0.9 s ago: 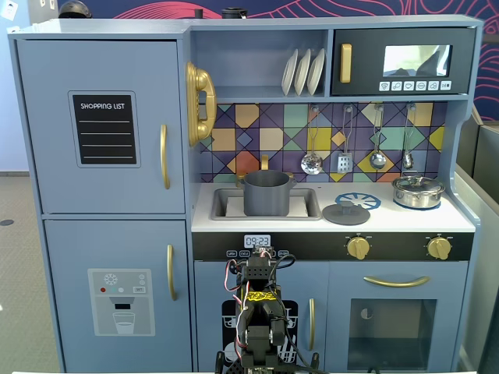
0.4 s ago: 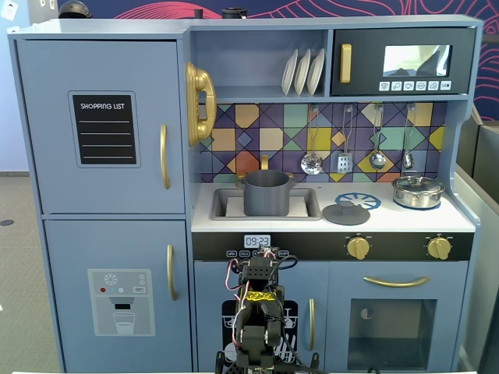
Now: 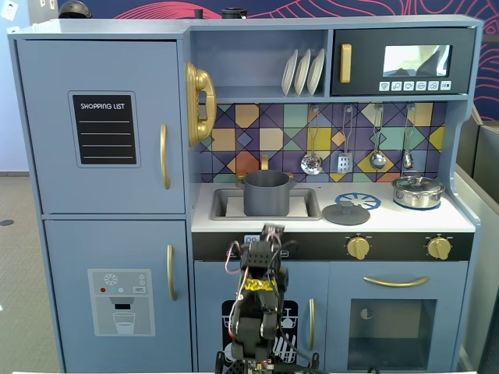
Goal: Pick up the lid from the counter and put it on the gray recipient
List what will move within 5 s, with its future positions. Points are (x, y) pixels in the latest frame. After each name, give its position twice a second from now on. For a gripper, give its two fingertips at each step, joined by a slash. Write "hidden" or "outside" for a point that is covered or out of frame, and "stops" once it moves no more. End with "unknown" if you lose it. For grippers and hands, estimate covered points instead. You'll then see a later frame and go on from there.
gray pot lid: (346, 213) (346, 213) (346, 213) (346, 213) (346, 213) (346, 213) (349, 213) (347, 207) (326, 180) (298, 172) (280, 174)
black robot gripper: (272, 264)/(278, 264) (286, 204)/(295, 204) (314, 206)/(334, 206) (327, 208)/(342, 208) (333, 207)/(349, 208) (340, 206)/(355, 207) (344, 206)/(355, 207) (343, 200)/(351, 201) (320, 173)/(330, 174) (293, 164)/(303, 166) (274, 167)/(284, 168)

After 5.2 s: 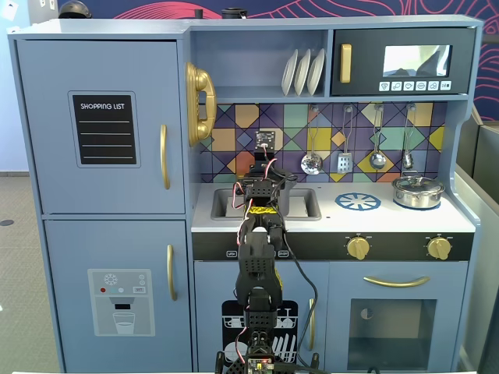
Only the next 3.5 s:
black robot gripper: (267, 168)/(276, 169) (266, 168)/(278, 169) (265, 168)/(279, 168) (262, 166)/(278, 166) (257, 179)/(271, 180) (260, 231)/(268, 231) (263, 269)/(268, 269) (261, 277)/(266, 277)

